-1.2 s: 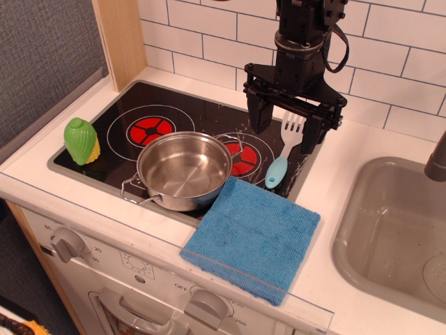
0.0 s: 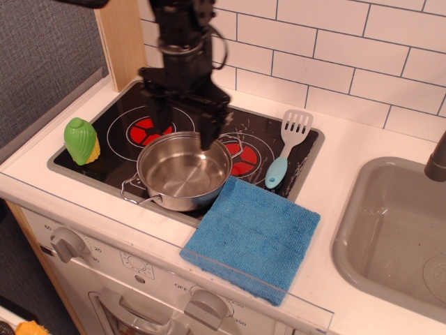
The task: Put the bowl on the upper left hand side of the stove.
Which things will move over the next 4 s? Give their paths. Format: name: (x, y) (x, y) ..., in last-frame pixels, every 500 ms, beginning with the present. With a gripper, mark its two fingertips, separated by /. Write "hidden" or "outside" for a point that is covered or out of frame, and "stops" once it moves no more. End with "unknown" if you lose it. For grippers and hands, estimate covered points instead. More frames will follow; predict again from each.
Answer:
silver metal pot: (184, 172) (184, 172) (184, 172) (192, 165) (176, 136) (157, 110) stops
black robot gripper: (161, 131)/(206, 149) (131, 144)/(176, 162) (132, 161)/(162, 172) (145, 160)/(159, 166) (133, 133)/(144, 138) (119, 106)/(131, 111) (126, 92)/(148, 100) (132, 78)/(164, 90) (136, 70)/(174, 84)

